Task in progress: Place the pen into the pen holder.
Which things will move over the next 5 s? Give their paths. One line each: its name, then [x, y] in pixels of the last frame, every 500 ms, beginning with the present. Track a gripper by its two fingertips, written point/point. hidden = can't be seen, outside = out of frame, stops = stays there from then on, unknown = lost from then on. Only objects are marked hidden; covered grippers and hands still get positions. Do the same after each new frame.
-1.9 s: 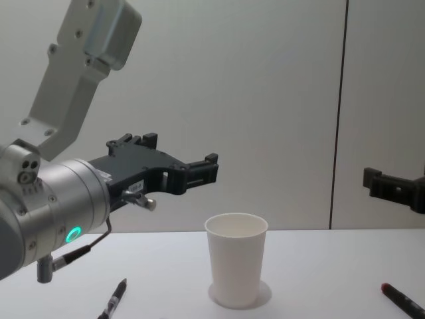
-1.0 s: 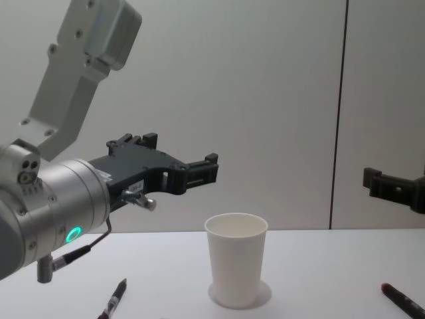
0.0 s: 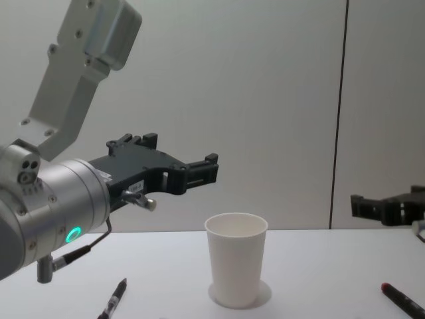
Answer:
black marker with red ends: [409, 306] [409, 306] [409, 306] [409, 306] [408, 307] [407, 308] [402, 295] [396, 266] [382, 217] [350, 183] [308, 161]
right gripper: [355, 204]/[415, 193] [370, 230]/[423, 222] [385, 257]/[424, 250] [391, 286]/[424, 280] [396, 301]/[422, 295] [402, 312]/[418, 307] [396, 298]/[410, 293] [387, 263]/[401, 259] [371, 212]/[386, 206] [339, 177]/[354, 172] [299, 156]/[313, 151]

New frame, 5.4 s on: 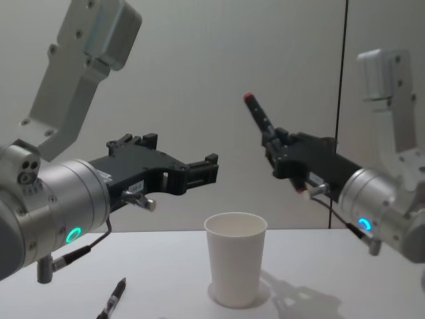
black marker with red ends: [274, 144] [246, 156] [234, 167] [229, 176] [224, 219] [238, 237] [249, 242] stops
right gripper: [266, 140]/[280, 134] [238, 152]/[252, 147] [226, 163]/[239, 157] [222, 171]/[234, 166] [216, 185]/[236, 169] [211, 188]/[245, 165] [210, 176]/[254, 152] [217, 143]/[262, 130] [237, 127]/[286, 120] [268, 123]/[319, 118] [298, 118]/[353, 115]

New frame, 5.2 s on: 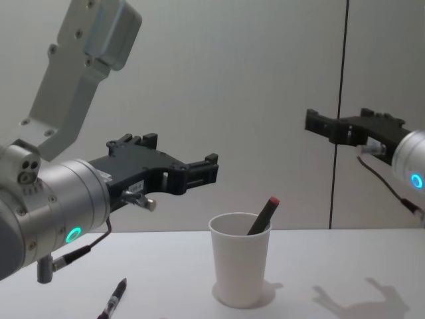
left gripper: [152, 138]/[213, 159] [152, 138]/[213, 159] [151, 140]/[212, 160] [135, 172]/[195, 189] [119, 205]/[177, 218] [104, 238]/[161, 247] [90, 270]/[147, 278] [80, 293]/[133, 302] [78, 310]/[122, 317] [89, 314]/[114, 318] [89, 308]/[109, 312]
right gripper: [310, 116]/[366, 114] [330, 124]/[387, 124] [336, 128]/[394, 126] [337, 128]/[395, 127] stops

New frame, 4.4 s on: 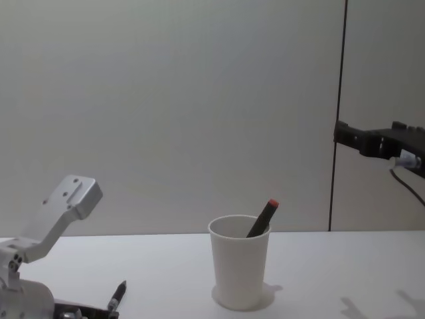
black and silver ballpoint pen: [112, 306] [108, 300] [105, 294] [102, 288] [107, 241] [113, 194] [136, 155] [172, 130] [204, 121] [234, 125] [254, 138]
left gripper: [89, 315]/[115, 318] [89, 309]/[110, 313] [89, 303]/[105, 307] [88, 296]/[100, 301] [93, 248]/[105, 254] [97, 201]/[110, 206] [119, 164]/[132, 170] [152, 142]/[165, 148] [183, 133]/[196, 140] [212, 137]/[223, 146] [230, 149]/[239, 161]

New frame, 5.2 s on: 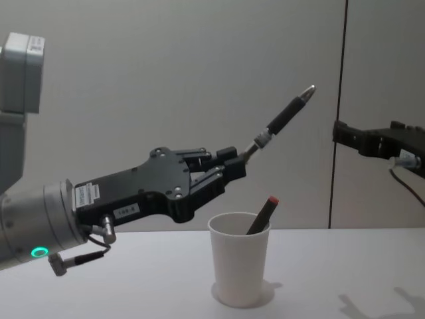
right gripper: [338, 128]/[395, 127] [327, 122]/[382, 120] [320, 125]/[371, 122] [316, 134]/[359, 131] [316, 140]/[349, 134] [324, 141]/[346, 131] [324, 137]/[337, 128] [315, 129]/[323, 125] [301, 122]/[308, 118] [293, 122]/[298, 117] [276, 122]/[280, 118]

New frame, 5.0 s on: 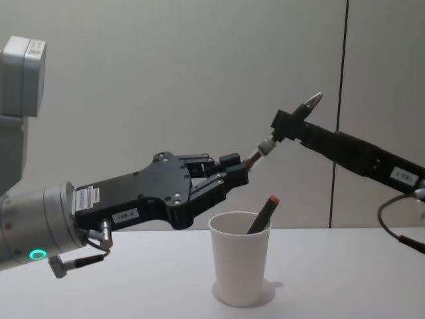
black and silver ballpoint pen: [264, 149] [264, 148] [264, 147] [266, 142] [268, 140] [272, 137] [278, 131] [281, 126] [277, 122] [269, 124] [276, 131]
left gripper: [238, 160]/[246, 173] [238, 160]/[246, 174] [238, 159]/[246, 173] [237, 158]/[249, 177] [234, 152]/[257, 187] [230, 149]/[258, 192] stops
right gripper: [276, 122]/[280, 118] [268, 121]/[271, 118] [266, 119]/[269, 115] [269, 113]/[272, 110] [270, 111]/[273, 108] [274, 108]/[277, 105] [279, 105]/[283, 100] [278, 103]/[286, 98] [269, 102]/[282, 96] [259, 106]/[272, 98] [264, 113]/[276, 106]

